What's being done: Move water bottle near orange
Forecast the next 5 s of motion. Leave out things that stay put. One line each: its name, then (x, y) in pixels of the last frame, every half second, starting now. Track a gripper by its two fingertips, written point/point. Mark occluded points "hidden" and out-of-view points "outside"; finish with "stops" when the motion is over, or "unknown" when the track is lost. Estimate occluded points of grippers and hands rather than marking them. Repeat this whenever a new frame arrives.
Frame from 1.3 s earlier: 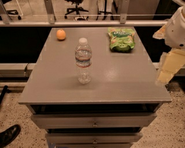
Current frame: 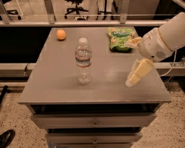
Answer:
clear plastic water bottle: (84, 61) (84, 61) (84, 61) (83, 61) (85, 55) (92, 42) (92, 33) (87, 25) (82, 20) (76, 21) (70, 23)
robot gripper with yellow fingers: (128, 84)/(125, 44) (109, 80)/(110, 47) (90, 76)/(94, 49) (76, 71)/(82, 52) (78, 62)/(84, 48) (86, 50)/(92, 35) (86, 41)/(92, 26) (81, 32)/(87, 19) (75, 25)/(81, 15) (70, 26)/(75, 17) (64, 27)/(69, 18)

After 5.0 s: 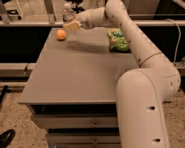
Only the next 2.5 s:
robot gripper with yellow fingers: (64, 27)/(69, 18) (62, 27)/(68, 19) (61, 27)/(67, 20) (63, 29)/(68, 19) (64, 32)/(69, 18) (65, 34)/(70, 17)

